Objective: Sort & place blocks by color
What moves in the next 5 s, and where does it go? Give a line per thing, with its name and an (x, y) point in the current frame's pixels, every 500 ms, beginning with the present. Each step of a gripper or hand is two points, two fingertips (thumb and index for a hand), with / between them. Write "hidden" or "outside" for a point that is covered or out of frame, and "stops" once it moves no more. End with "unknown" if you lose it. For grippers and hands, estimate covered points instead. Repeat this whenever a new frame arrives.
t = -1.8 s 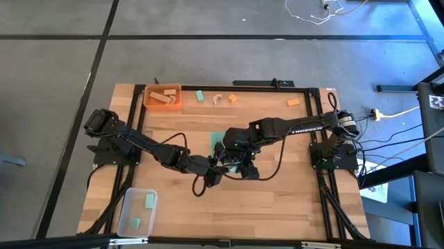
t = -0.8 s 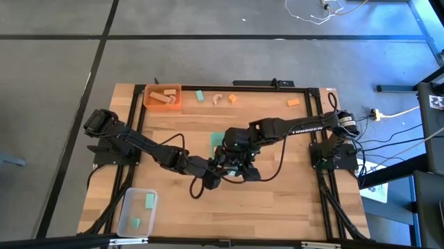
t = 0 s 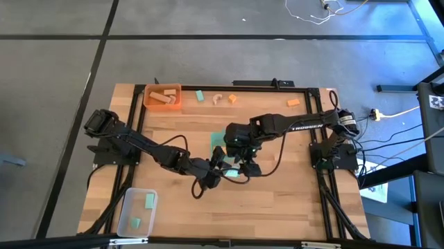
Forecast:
long teal block: (231, 172) (219, 164) (190, 173) hidden hidden hidden hidden (138, 201) stops
robot's left gripper: (231, 168)/(228, 173) (218, 160)/(216, 165) (191, 165)/(191, 171) (132, 208)/(134, 213) (130, 205)/(132, 211) (130, 199)/(133, 207) (133, 199)/(138, 207) (157, 165)/(163, 172) (160, 123)/(167, 129) (171, 111)/(178, 117) (177, 104)/(183, 109)
robot's right gripper: (238, 174)/(235, 164) (249, 157)/(248, 147) (252, 143)/(252, 131) (245, 140)/(243, 128) (242, 139)/(240, 127) (241, 139)/(240, 126) (242, 139)/(241, 127) (233, 119)/(236, 109) (229, 97)/(236, 91) (230, 97)/(235, 91) (229, 101)/(234, 94)

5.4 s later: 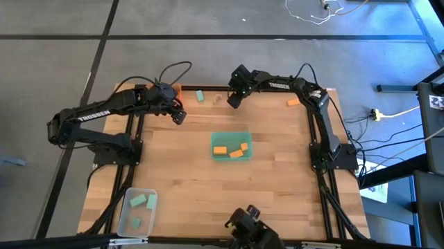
robot's left gripper: (177, 104)/(183, 109) (177, 104)/(183, 109) (177, 103)/(183, 109) (177, 102)/(182, 110) (177, 103)/(182, 110) (177, 103)/(182, 110) (189, 91)/(195, 97) (209, 89)/(215, 91) (211, 95)/(216, 97) (214, 95)/(219, 98) (215, 95)/(219, 98)
robot's right gripper: (232, 99)/(235, 95) (233, 102)/(236, 99) (240, 120)/(241, 116) (238, 141)/(238, 136) (235, 149)/(237, 143) (235, 145)/(236, 140) (230, 117)/(231, 111) (244, 88)/(246, 82) (249, 80)/(251, 75) stops

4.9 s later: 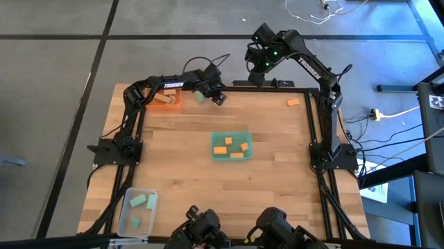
robot's left gripper: (215, 94)/(220, 98) (217, 98)/(219, 99) (217, 99)/(218, 100) (211, 94)/(212, 95) (175, 84)/(176, 85) (169, 94)/(170, 95) (170, 93)/(171, 95) (168, 93)/(170, 94) (167, 93)/(171, 95) (178, 88)/(182, 90) (188, 75)/(192, 78)
robot's right gripper: (249, 80)/(251, 75) (249, 80)/(251, 75) (249, 80)/(251, 75) (249, 80)/(251, 75) (249, 80)/(251, 75) (247, 78)/(249, 72) (247, 78)/(249, 73) (247, 79)/(249, 73) (248, 79)/(249, 73) (266, 86)/(269, 81) (286, 100)/(288, 95)

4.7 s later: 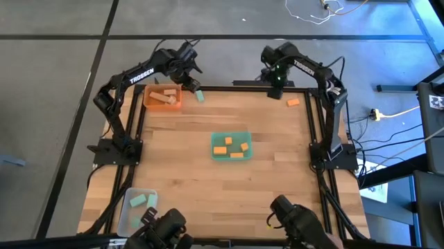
orange rectangular block: (293, 102) (293, 102) (293, 102) (294, 103) (295, 103) (295, 104) (294, 105) (289, 104) (267, 109) (247, 124) (233, 143)
hand on the right: (312, 244)/(326, 234) (309, 239)/(321, 221) (309, 241)/(321, 224) outside outside outside outside outside outside outside outside
robot's left gripper: (184, 83)/(187, 86) (189, 73)/(193, 76) (189, 73)/(193, 76) (189, 73)/(193, 76) (189, 73)/(193, 76) (189, 73)/(193, 76) (190, 74)/(194, 76) (191, 75)/(195, 78) (190, 75)/(194, 78) (186, 73)/(189, 76) (185, 73)/(189, 76)
robot's right gripper: (275, 97)/(277, 92) (290, 101)/(292, 96) (291, 105)/(292, 99) (288, 104)/(290, 99) (291, 103)/(294, 98) (289, 104)/(293, 99) (288, 107)/(291, 103) (281, 105)/(284, 101) (262, 105)/(264, 102) (235, 129)/(236, 125) (226, 144)/(227, 139)

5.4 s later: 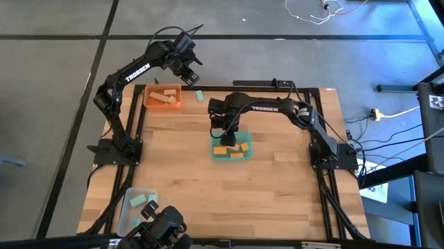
hand on the left: outside outside outside (196, 243)/(186, 243) (199, 239)/(187, 243) (198, 238)/(187, 244) outside outside outside outside (206, 234)/(196, 241)
hand on the right: outside outside outside outside outside (204, 238)/(208, 230) (208, 234)/(211, 224) (208, 229)/(212, 223) stops
robot's left gripper: (185, 73)/(189, 76) (185, 74)/(189, 76) (197, 86)/(202, 87) (198, 96)/(202, 96) (197, 93)/(201, 93) (199, 94)/(203, 93) (201, 91)/(206, 89) (197, 93)/(205, 90) (196, 98)/(205, 94) stops
robot's right gripper: (226, 145)/(227, 138) (232, 133)/(234, 125) (248, 100)/(251, 90) (255, 93)/(253, 83) (255, 92)/(253, 82) (255, 92)/(253, 82) (252, 89)/(250, 79) stops

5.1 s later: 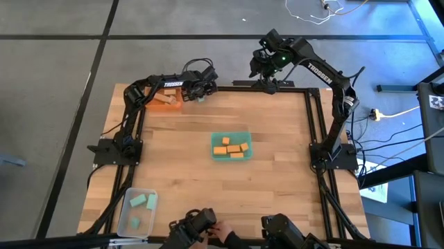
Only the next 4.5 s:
small teal block: (200, 95) (201, 96) (202, 96) (202, 97) (201, 98) (190, 105) (173, 123) hidden hidden hidden
robot's left gripper: (198, 96)/(207, 94) (199, 97)/(204, 95) (200, 96)/(204, 96) (203, 98)/(208, 98) (204, 94)/(209, 96) (194, 102)/(197, 106) (177, 119)/(180, 124) (158, 148)/(162, 152) (133, 186)/(138, 190) (141, 203)/(146, 206)
robot's right gripper: (251, 88)/(249, 78) (251, 88)/(249, 78) (251, 88)/(249, 78) (251, 88)/(249, 78) (251, 87)/(249, 77) (245, 83)/(243, 72) (247, 98)/(241, 89) (248, 121)/(239, 113) (248, 136)/(237, 129) (248, 138)/(237, 131)

